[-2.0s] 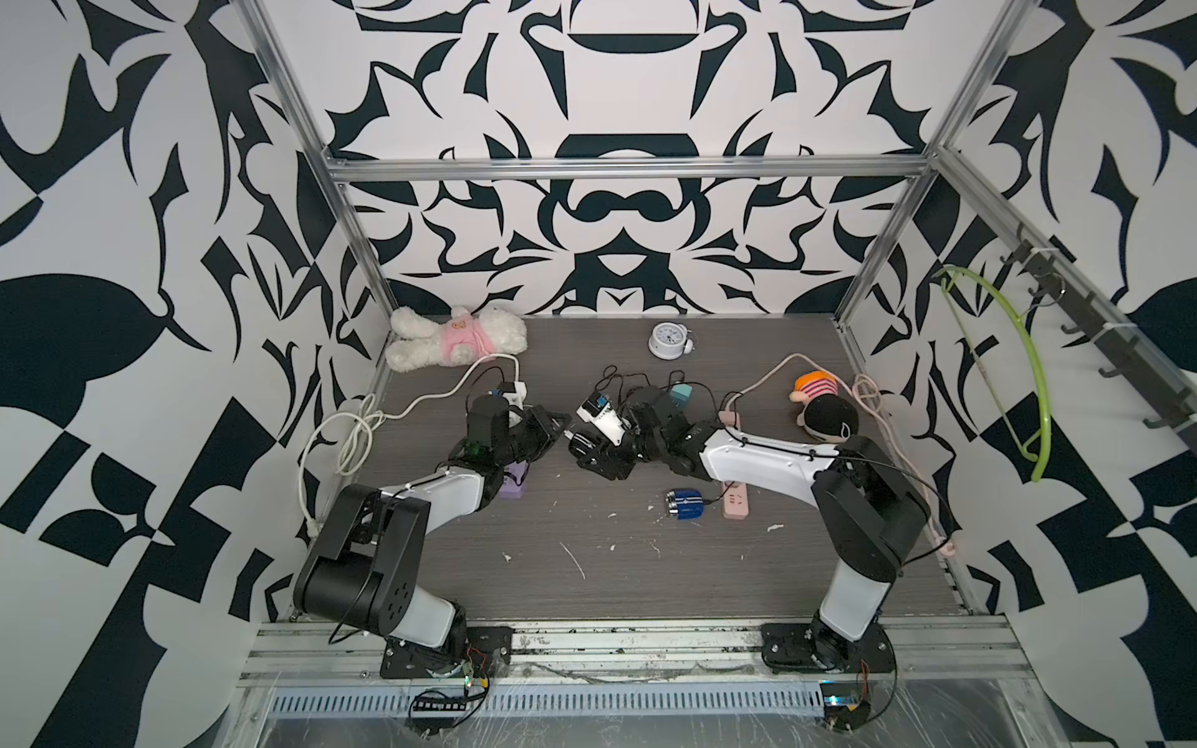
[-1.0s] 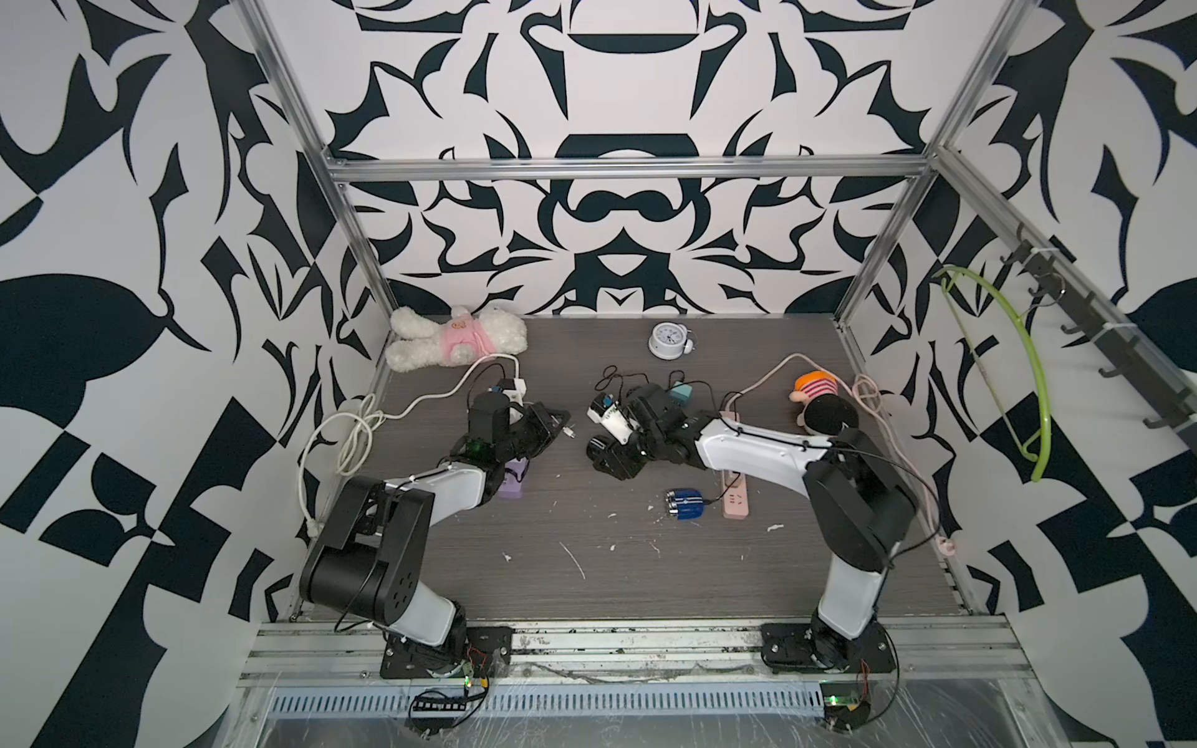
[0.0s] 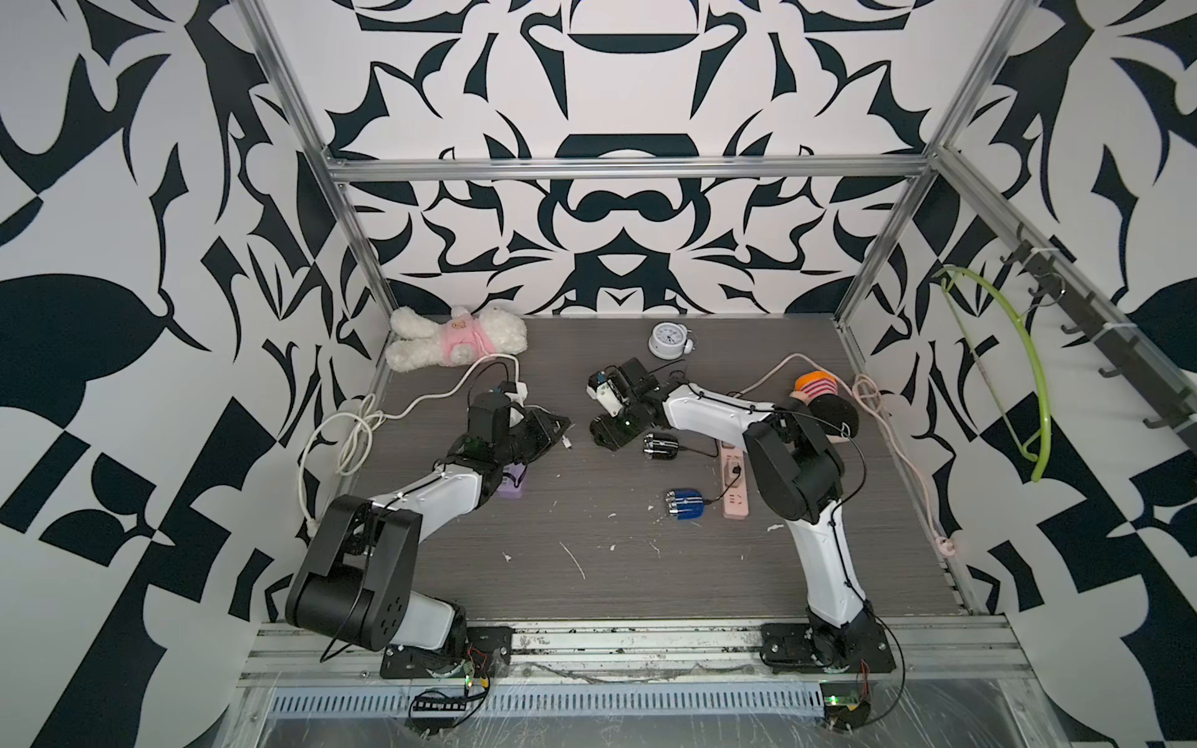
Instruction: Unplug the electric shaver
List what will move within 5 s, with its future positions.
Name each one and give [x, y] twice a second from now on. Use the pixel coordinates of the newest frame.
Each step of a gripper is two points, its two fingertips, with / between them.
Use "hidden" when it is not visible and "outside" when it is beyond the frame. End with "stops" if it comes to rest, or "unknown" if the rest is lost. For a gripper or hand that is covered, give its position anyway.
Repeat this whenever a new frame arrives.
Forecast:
robot's left gripper: [566, 425]/[570, 421] [566, 436]/[573, 430] [550, 437]/[574, 423] [496, 459]/[536, 437] [493, 467]/[515, 450] [510, 458]/[514, 454] stops
robot's right gripper: [598, 440]/[616, 427] [595, 442]/[620, 423] [595, 422]/[620, 402] [564, 441]/[586, 416] [532, 454]/[546, 428] [520, 448]/[533, 422] [521, 444]/[534, 419] [516, 432]/[529, 409] [519, 439]/[530, 419] stops

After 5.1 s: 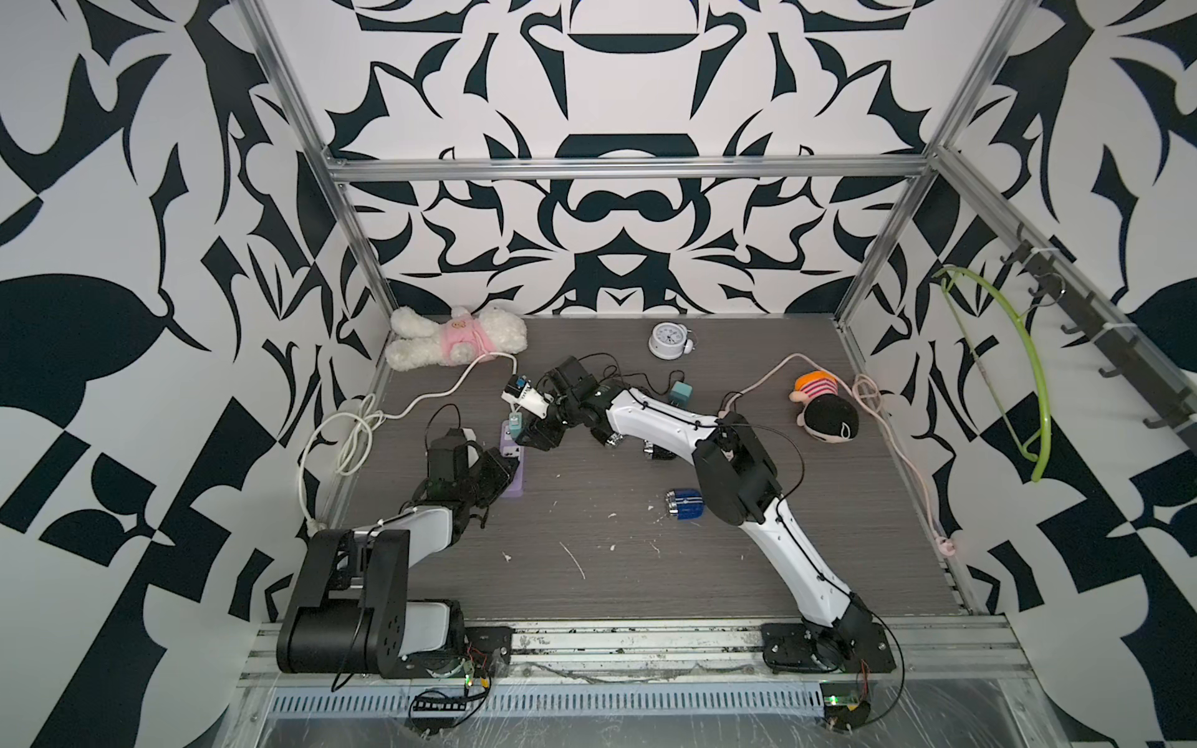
teal charger with white cable: [514, 424] [514, 424] [514, 424] [516, 421] [513, 403] hidden hidden [569, 424] [569, 424] [569, 424] hidden
robot's left gripper: [516, 464]/[517, 463] [517, 463]/[517, 462] [518, 462]/[518, 462] [520, 461]/[520, 460] [520, 460]/[521, 460] [519, 465]/[520, 464] [517, 470]/[517, 470] [517, 472]/[517, 471] [517, 472]/[517, 471] [514, 465]/[522, 457] [579, 428]/[603, 425]
robot's right gripper: [516, 441]/[526, 420] [504, 433]/[514, 408] [507, 441]/[514, 421] [511, 436]/[517, 420] [506, 417]/[514, 402] [561, 431]/[572, 418] [574, 435]/[586, 423] [568, 435]/[580, 425] [564, 436]/[579, 424] [572, 427]/[590, 413] [673, 380]/[701, 373]

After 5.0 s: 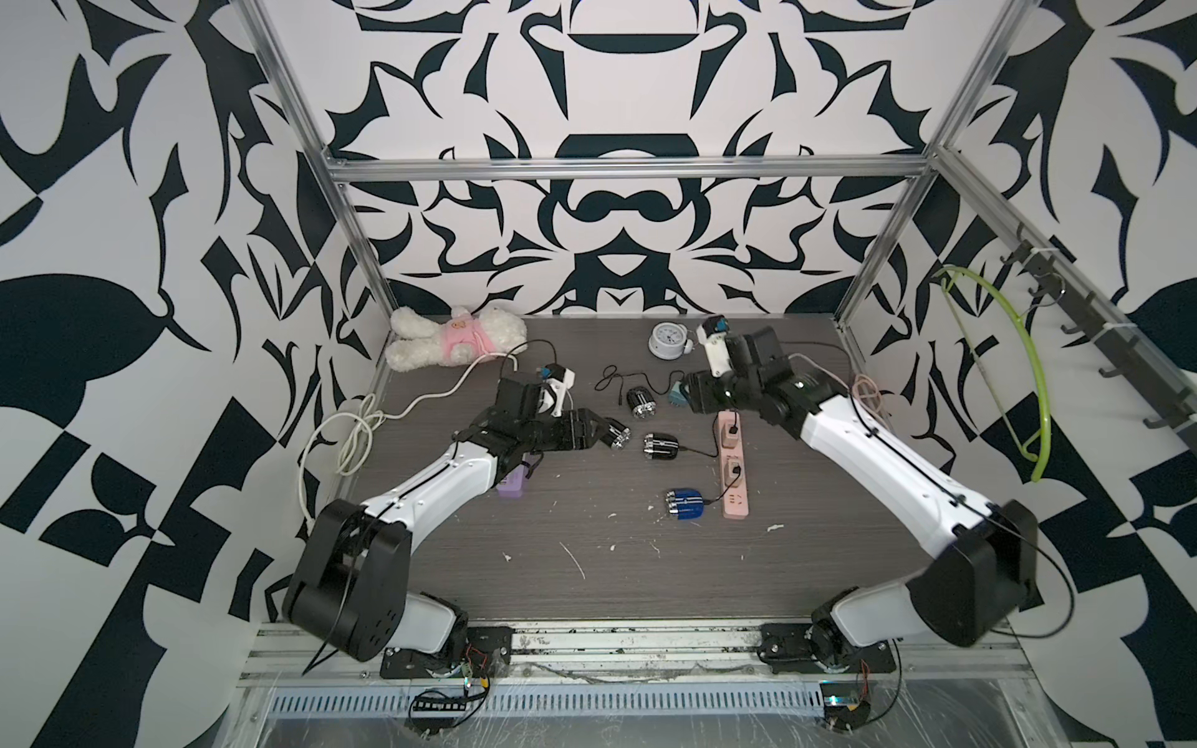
robot's left gripper: [585, 429]/[610, 427] [663, 447]/[692, 467] [686, 483]/[711, 518] [677, 483]/[701, 521] [679, 484]/[701, 523] [683, 490]/[698, 516] [681, 495]/[694, 518] [686, 483]/[701, 507] [681, 481]/[696, 506] stops
robot's right gripper: [680, 388]/[708, 381] [734, 434]/[766, 434] [737, 444]/[770, 445] [734, 452]/[766, 452] [731, 456]/[763, 456] [733, 457]/[764, 457] [727, 470]/[752, 469] [710, 481]/[726, 483] [702, 489]/[715, 492] [701, 492]/[712, 497] [703, 481]/[713, 488]

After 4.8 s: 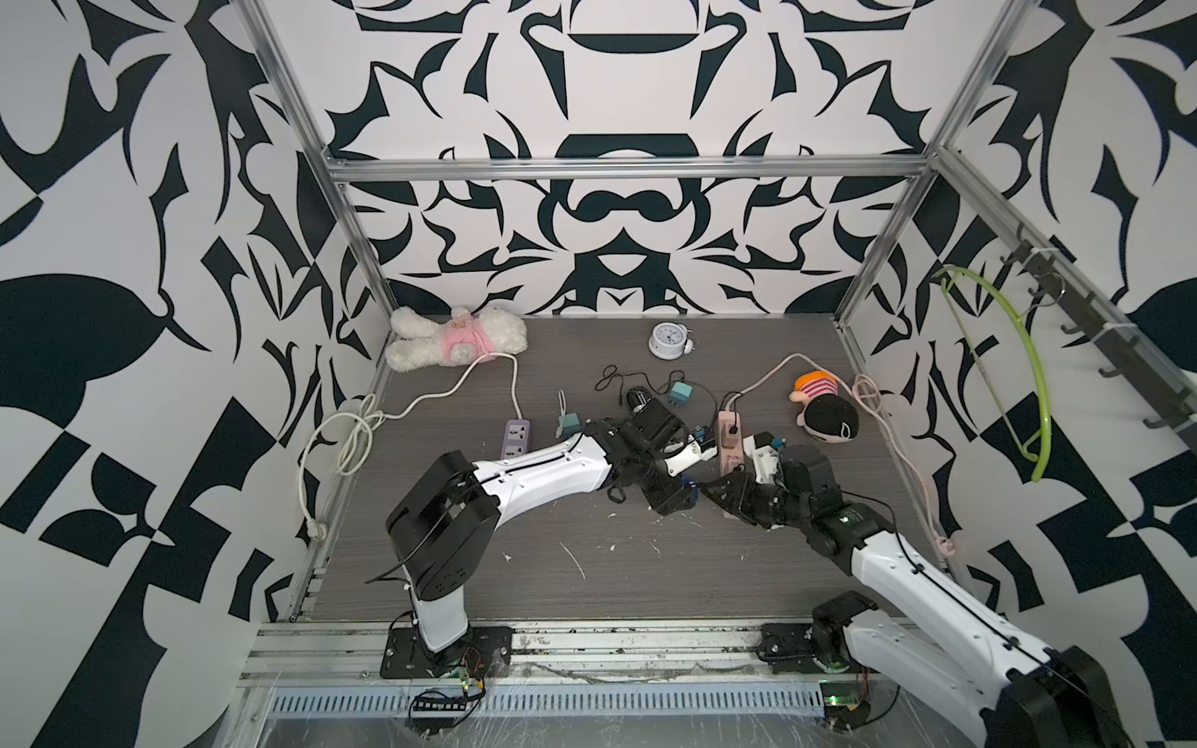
blue electric shaver: [683, 492] [683, 492] [683, 492] [683, 492] [683, 492] [683, 491] [680, 496] hidden hidden hidden [591, 473]
robot's left gripper: [677, 481]/[692, 506] [677, 481]/[692, 506] [676, 480]/[692, 505] [676, 480]/[692, 505] [677, 479]/[692, 503] [676, 479]/[692, 503] [677, 482]/[693, 506] [663, 494]/[679, 517] [624, 481]/[646, 498] [591, 473]/[616, 482] [576, 467]/[607, 473]
robot's right gripper: [703, 488]/[713, 495] [700, 481]/[710, 489] [698, 474]/[706, 482] [698, 477]/[706, 486] [698, 481]/[706, 490] [700, 475]/[701, 477] [705, 474]/[706, 476] [713, 467]/[714, 469] [718, 495]/[720, 496] [726, 504]/[728, 505] [728, 502]/[740, 507]

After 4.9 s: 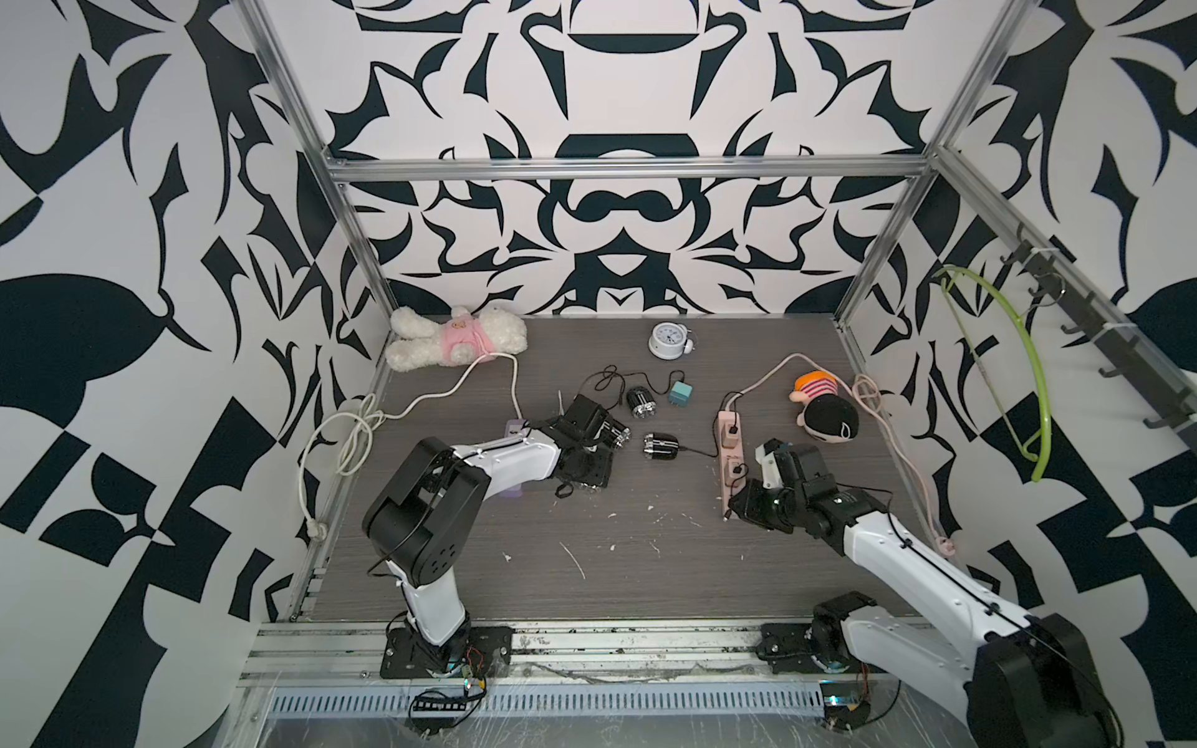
robot's left gripper: [580, 468]/[607, 474] [576, 461]/[616, 467] [598, 451]/[635, 458] [608, 447]/[644, 453] [618, 452]/[653, 454] [669, 451]/[698, 447] [683, 456]/[714, 455] [694, 457]/[725, 454] [703, 450]/[733, 446] stops
robot's right gripper: [730, 503]/[736, 506] [732, 486]/[751, 492] [730, 469]/[753, 474] [721, 473]/[743, 476] [729, 473]/[742, 474] stops

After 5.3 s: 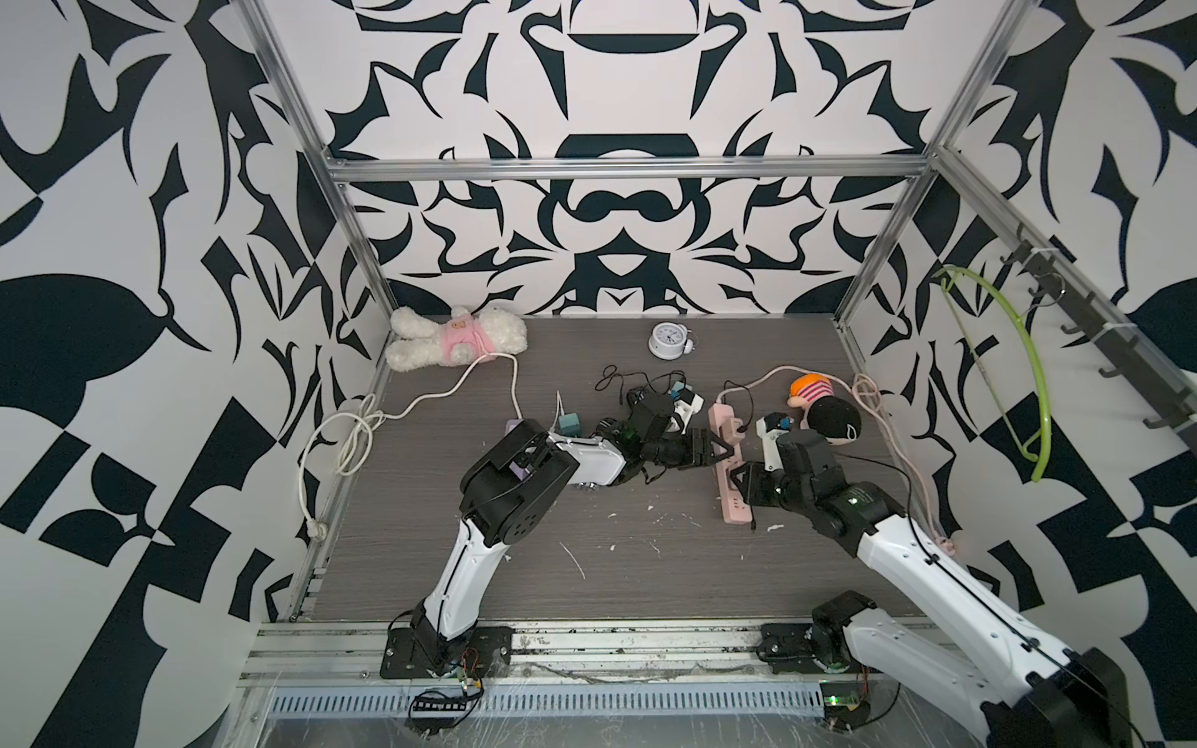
pink charger with black cable: [739, 473] [739, 469] [740, 470] [742, 473] [749, 475] [758, 470] [765, 471] [762, 479] [755, 483] [717, 478] [681, 475]
robot's left gripper: [714, 453]/[733, 450] [721, 449]/[731, 446] [724, 448]/[732, 445] [728, 450]/[736, 448] [732, 453]/[740, 451] [704, 449]/[713, 446] [723, 452]/[733, 450] [728, 462]/[738, 460] [720, 460]/[748, 453] [657, 413]/[698, 413] [591, 421]/[634, 422]
robot's right gripper: [733, 475]/[745, 476] [732, 470]/[744, 471] [734, 471]/[746, 473] [739, 475]/[751, 477] [745, 479]/[757, 480] [752, 472]/[765, 473] [758, 475]/[770, 476] [757, 483]/[770, 484] [752, 490]/[765, 490] [714, 482]/[724, 482] [659, 475]/[669, 474]

